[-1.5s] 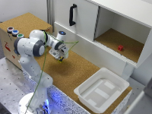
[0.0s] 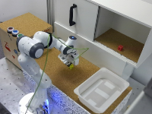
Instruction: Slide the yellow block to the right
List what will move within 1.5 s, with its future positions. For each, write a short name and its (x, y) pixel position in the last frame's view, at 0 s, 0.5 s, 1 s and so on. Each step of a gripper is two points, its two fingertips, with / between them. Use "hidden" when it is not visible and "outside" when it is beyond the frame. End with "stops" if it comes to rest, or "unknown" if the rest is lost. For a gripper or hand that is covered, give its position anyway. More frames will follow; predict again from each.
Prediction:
gripper: (71, 63)/(71, 63) (70, 59)/(70, 59) (69, 56)/(68, 56) (71, 58)/(66, 54)

